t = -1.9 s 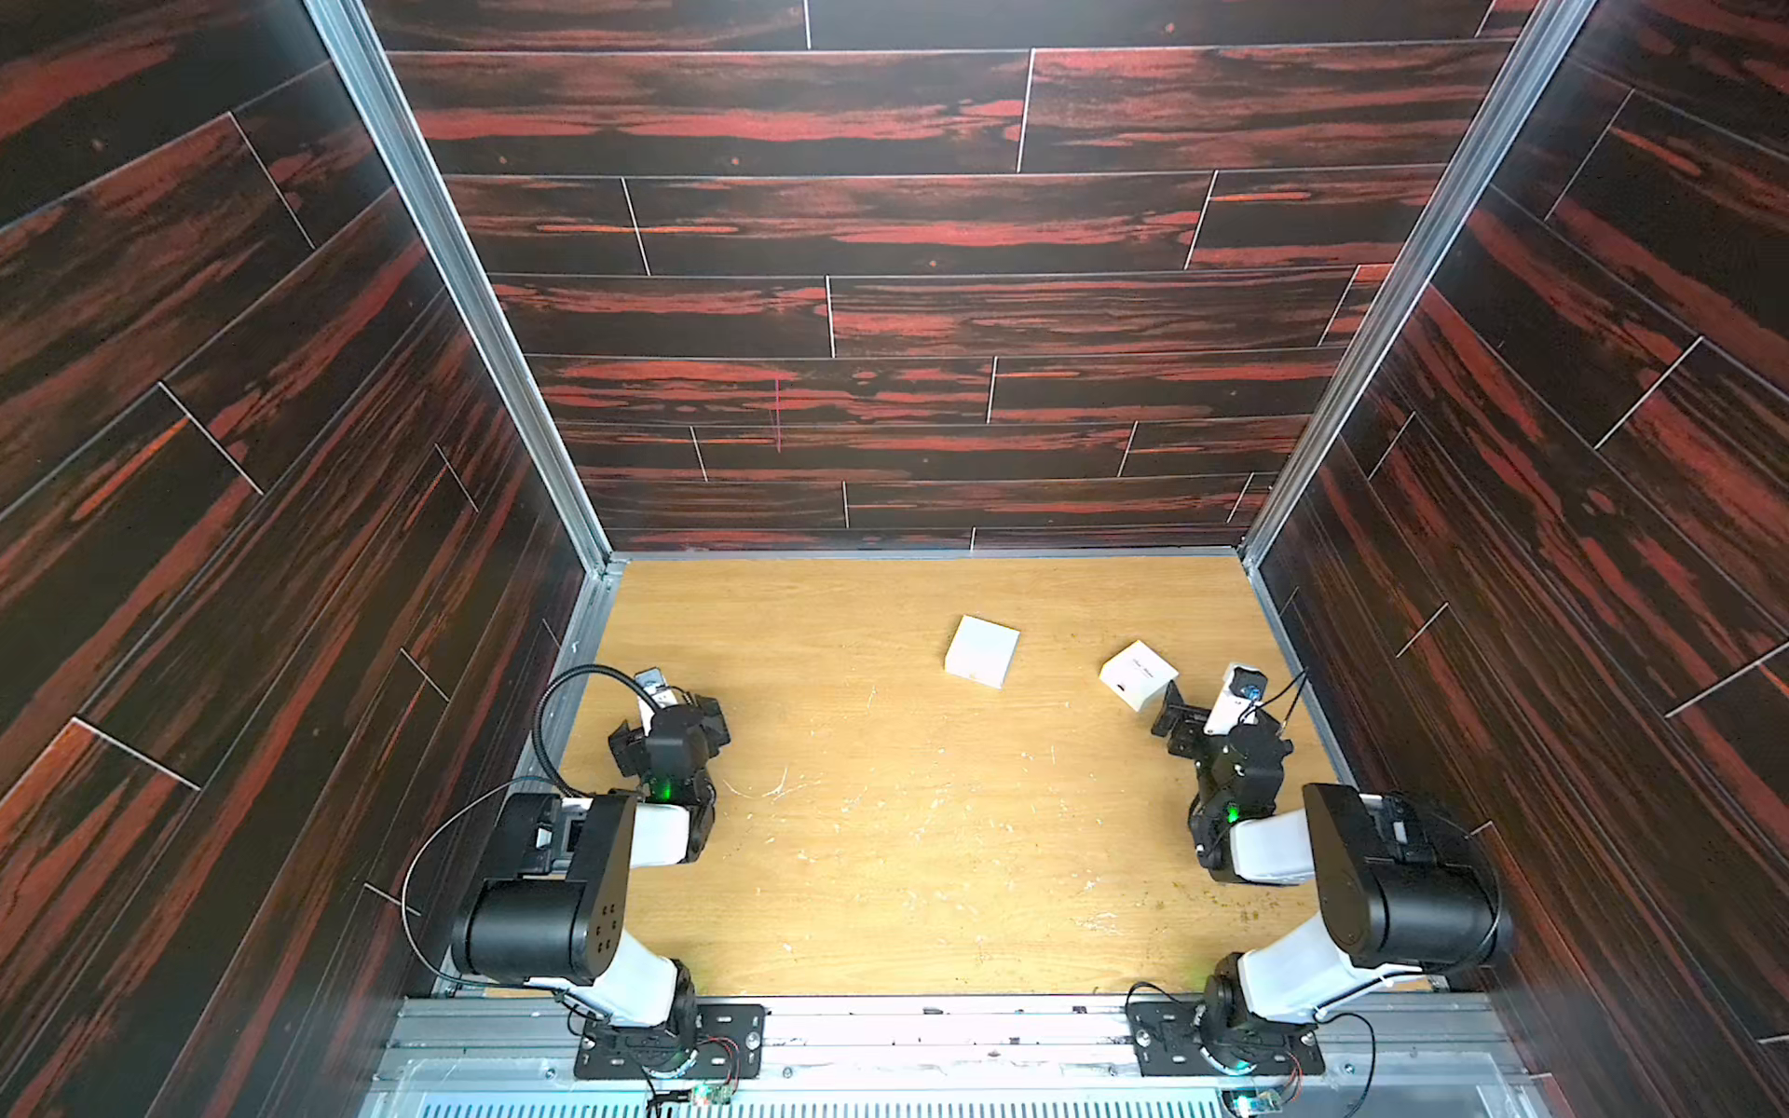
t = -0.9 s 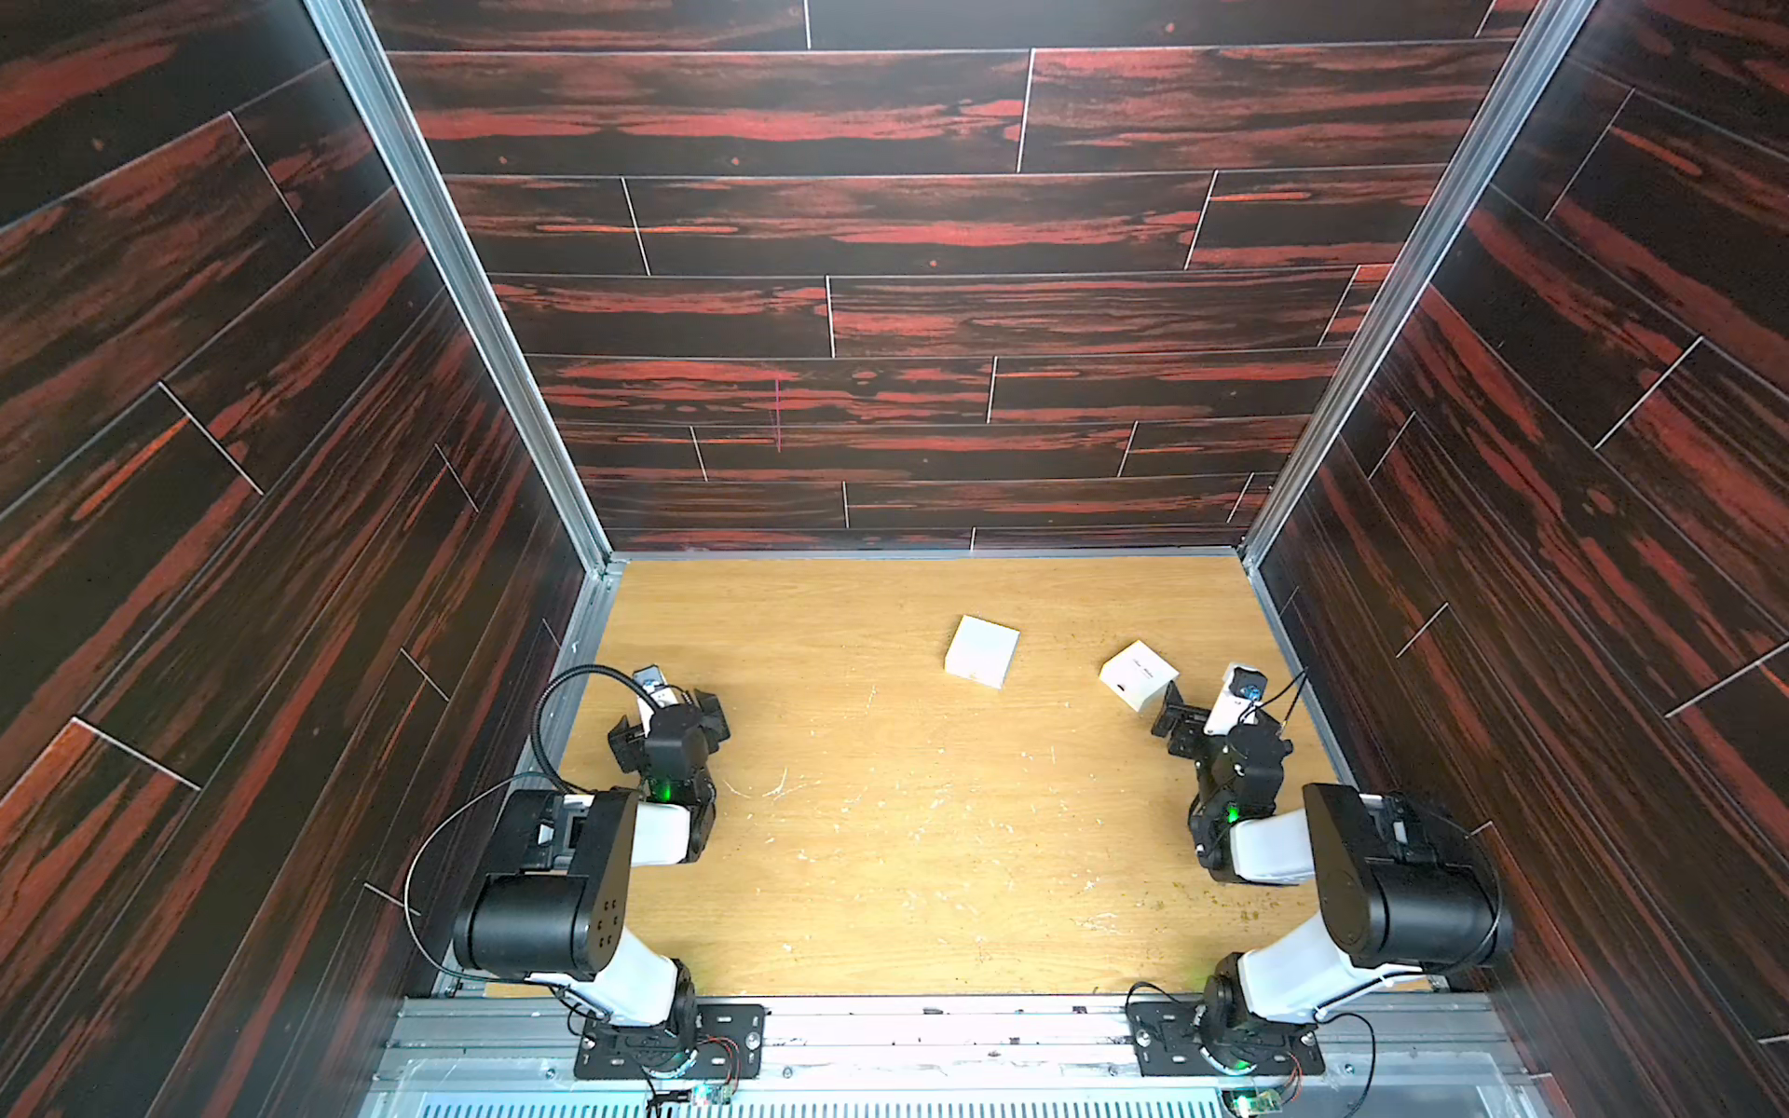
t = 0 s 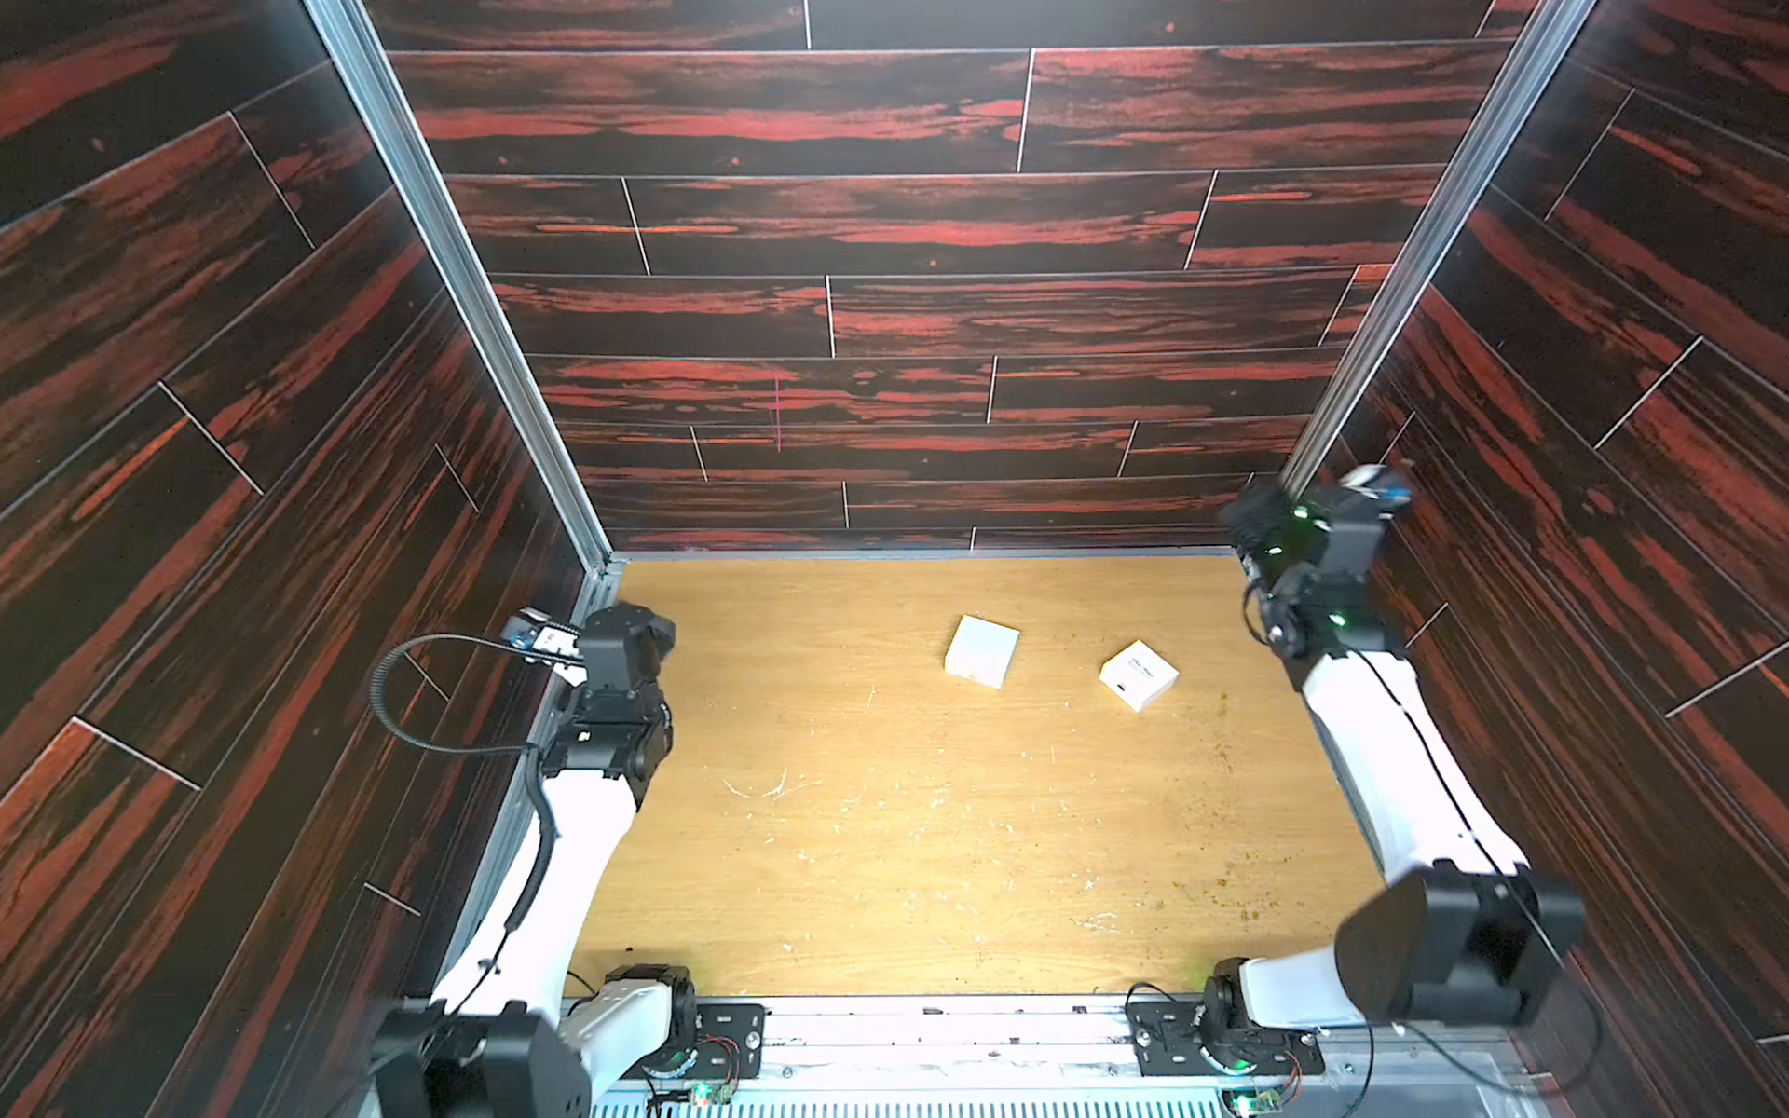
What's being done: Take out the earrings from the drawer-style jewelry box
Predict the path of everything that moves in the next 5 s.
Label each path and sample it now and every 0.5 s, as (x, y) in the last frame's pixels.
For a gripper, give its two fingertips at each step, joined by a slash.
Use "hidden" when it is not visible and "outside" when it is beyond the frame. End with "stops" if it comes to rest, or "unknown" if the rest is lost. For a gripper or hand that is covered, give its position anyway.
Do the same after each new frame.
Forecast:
white drawer-style jewelry box: (981, 651) (981, 651) (981, 651) (981, 651) (981, 651) (981, 651) (981, 651) (977, 655) (963, 675) (937, 725) (926, 771)
robot's left gripper: (591, 667)/(629, 608) (751, 722)/(784, 678) (785, 732)/(819, 691) (798, 730)/(834, 691) (798, 730)/(836, 693) (796, 734)/(834, 696) (795, 736)/(834, 698) (794, 739)/(834, 702) (794, 740)/(833, 703) (794, 745)/(833, 708) (818, 773)/(854, 740)
robot's right gripper: (1279, 488)/(1317, 539) (1080, 564)/(1110, 596) (1042, 559)/(1060, 584) (1005, 561)/(1023, 581) (990, 576)/(1008, 595) (963, 592)/(984, 607) (968, 591)/(990, 605) (973, 593)/(995, 607) (947, 624)/(968, 636) (908, 687)/(929, 695) (890, 754)/(913, 755)

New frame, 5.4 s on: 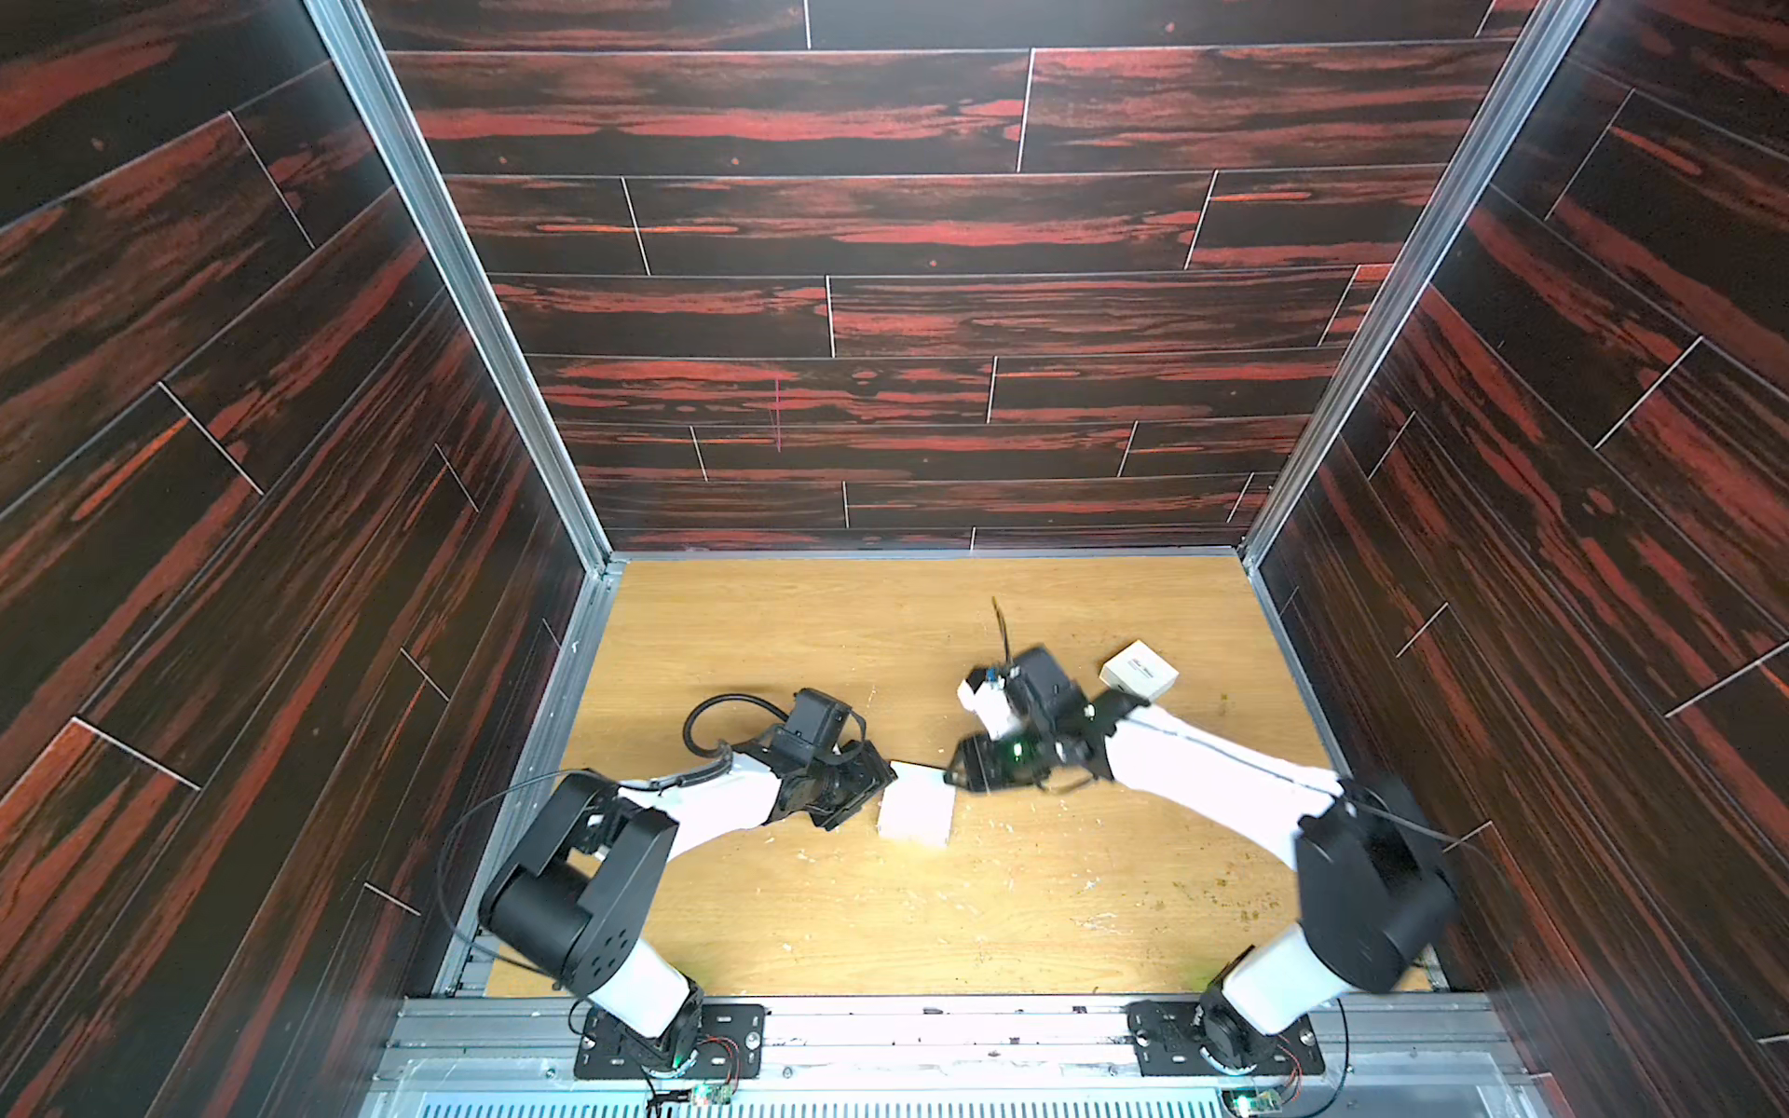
white drawer-style jewelry box: (917, 805) (919, 805) (937, 806) (950, 802) (950, 802) (950, 798) (952, 794) (954, 791) (957, 794) stops
robot's left gripper: (861, 802)/(894, 775) (891, 800)/(918, 780) (900, 813)/(925, 790) (911, 809)/(935, 786) (909, 816)/(934, 791) (915, 820)/(938, 796) (915, 819)/(936, 797) stops
robot's right gripper: (946, 771)/(973, 767) (957, 854)/(983, 847) (951, 853)/(974, 848) (954, 850)/(972, 847) (955, 843)/(971, 840) (946, 830)/(961, 828) (950, 819)/(950, 819) (954, 822)/(954, 822) (964, 846)/(964, 846) (969, 870)/(970, 870) (964, 880)/(980, 877)

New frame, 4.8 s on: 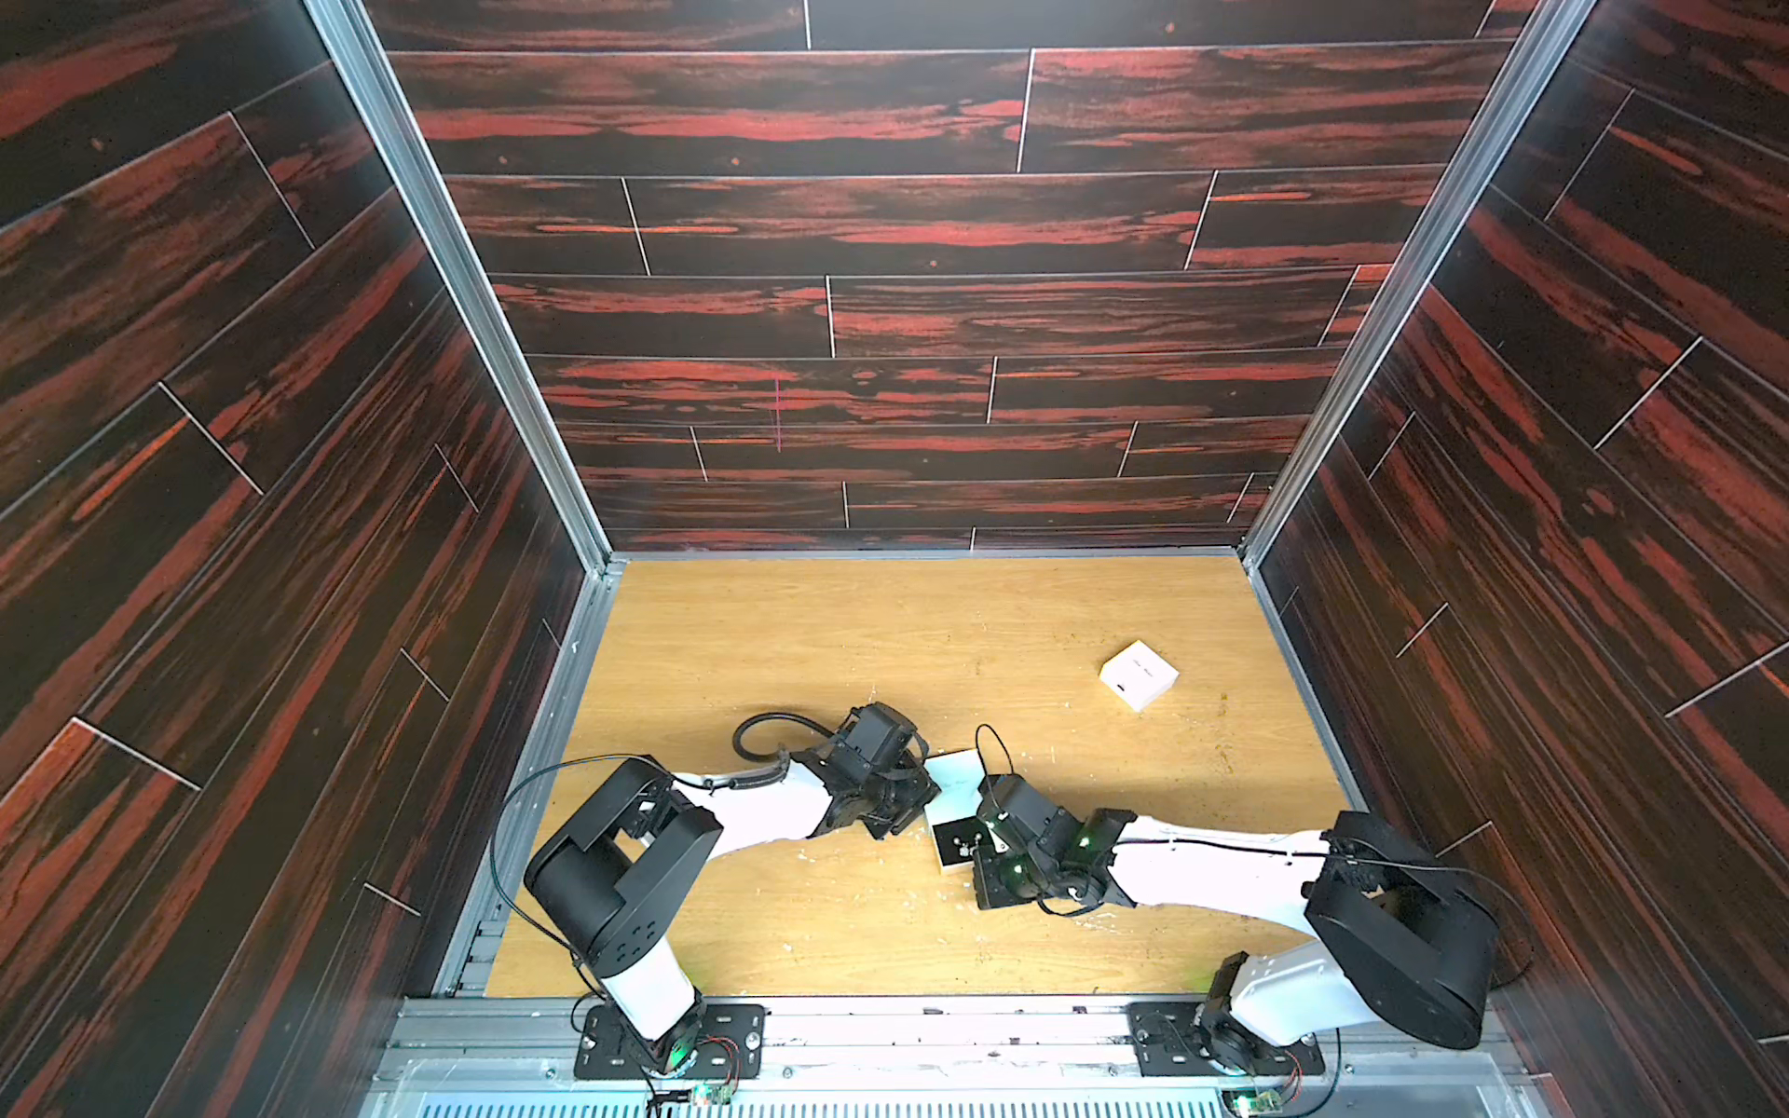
small silver earring: hidden (976, 847) (976, 847) (976, 847) (976, 847) (976, 847) (976, 847) (975, 845) (983, 841) (1032, 856) (1076, 880)
robot's right gripper: (972, 877)/(972, 877) (998, 883)/(1025, 880) (984, 817)/(1002, 816) (973, 818)/(987, 819) (973, 824)/(986, 825) (969, 823)/(982, 824) (971, 824)/(979, 825) (974, 824)/(978, 824) (979, 813)/(984, 814) (1008, 823)/(1012, 824) (1083, 871)/(1088, 872)

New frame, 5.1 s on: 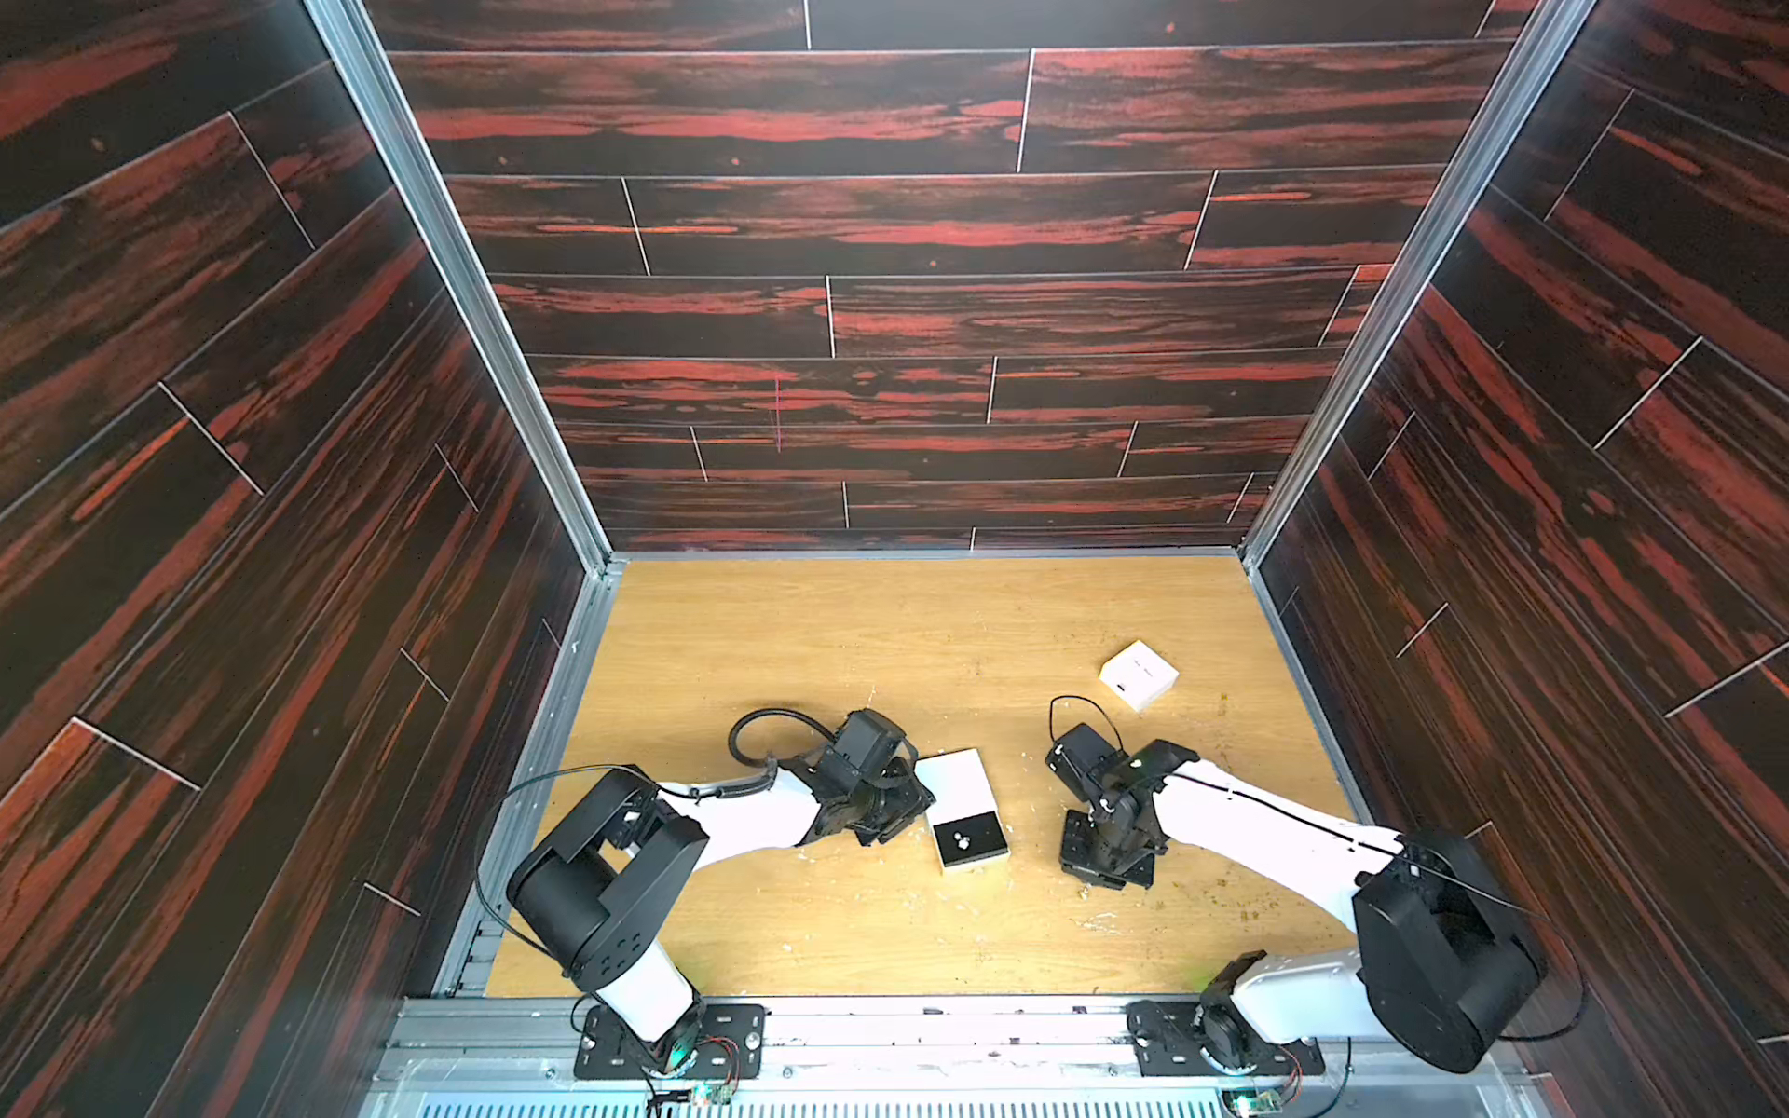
robot's right gripper: (1083, 870)/(1088, 871) (1077, 868)/(1086, 871) (1005, 800)/(1015, 800) (961, 838)/(985, 837) (952, 838)/(980, 838) (953, 820)/(969, 817) (947, 825)/(958, 823) stops

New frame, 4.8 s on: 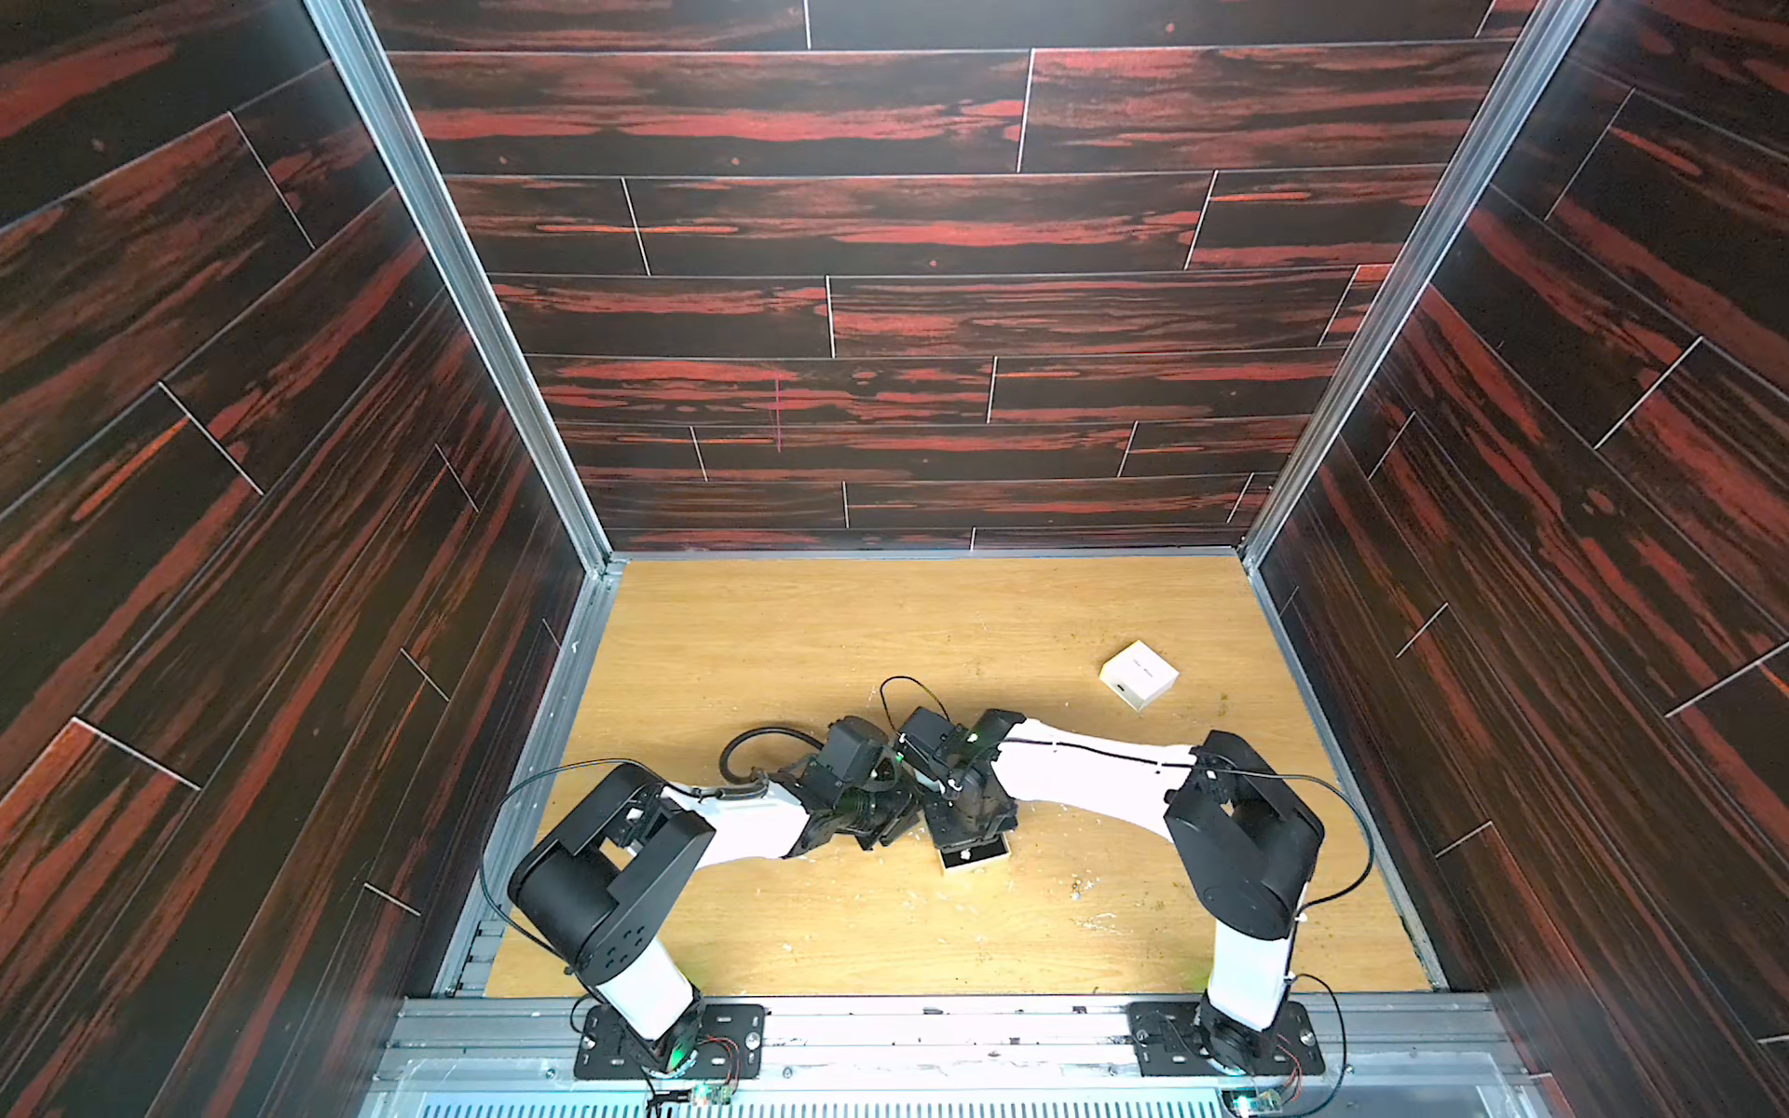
small silver earring: (964, 850) (964, 850) (967, 843) (969, 837) (1024, 855) (1071, 893) stops
robot's right gripper: (951, 831)/(960, 829) (952, 831)/(958, 830) (953, 826)/(956, 825) (954, 815)/(958, 814) (1026, 831)/(1031, 830) (1070, 886)/(1076, 886) (1058, 881)/(1066, 881) (1051, 873)/(1064, 873) (1044, 862)/(1062, 862) (1056, 873)/(1067, 873) (1056, 880)/(1067, 879)

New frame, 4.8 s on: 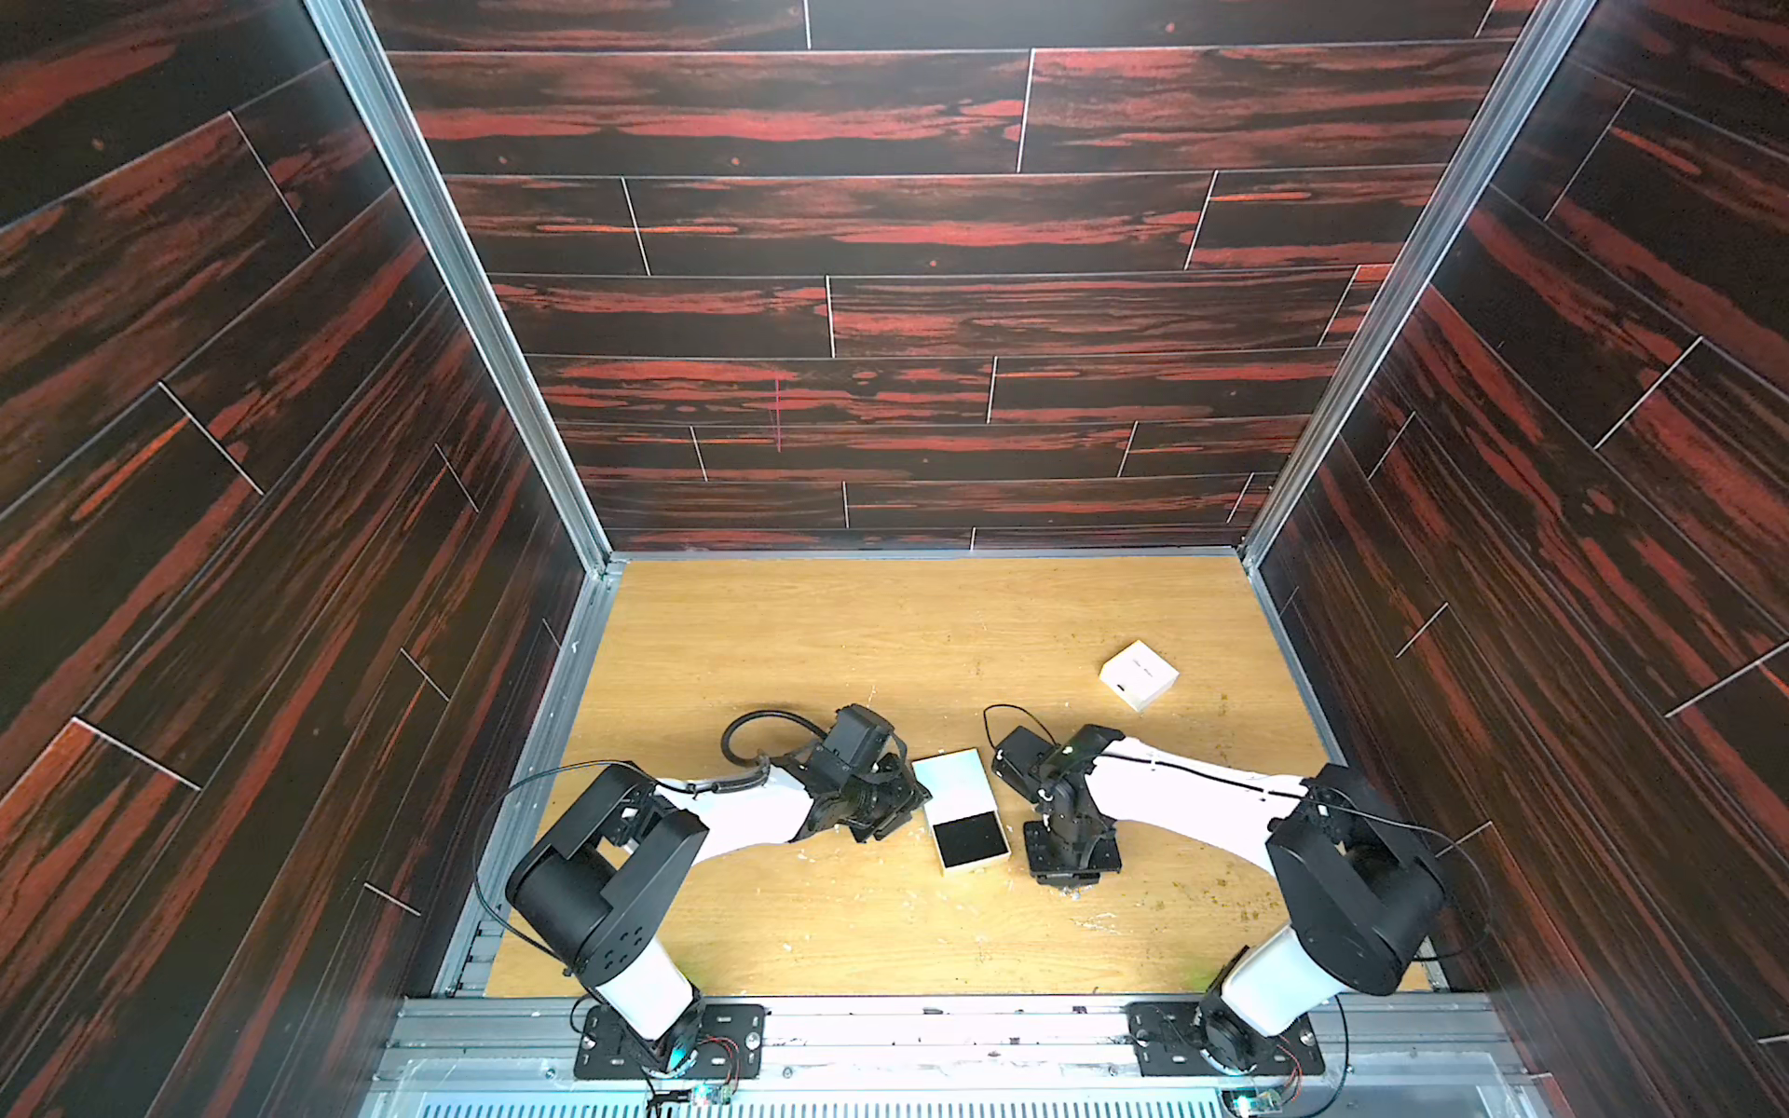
robot's left gripper: (910, 813)/(928, 795) (910, 813)/(928, 795) (909, 813)/(928, 795) (910, 813)/(928, 795) (909, 813)/(928, 795) (910, 813)/(928, 795) (907, 812)/(926, 795) (905, 819)/(925, 803) (877, 762)/(899, 743) (900, 745)/(919, 731) (921, 755)/(936, 745)
robot's right gripper: (1057, 876)/(1065, 876) (1052, 882)/(1068, 881) (1040, 872)/(1062, 869) (1043, 862)/(1045, 861) (1043, 865)/(1055, 864) (1039, 872)/(1059, 871) (1032, 872)/(1060, 871) (1033, 860)/(1055, 861) (998, 858)/(1010, 857) (986, 871)/(998, 868) (982, 855)/(990, 853)

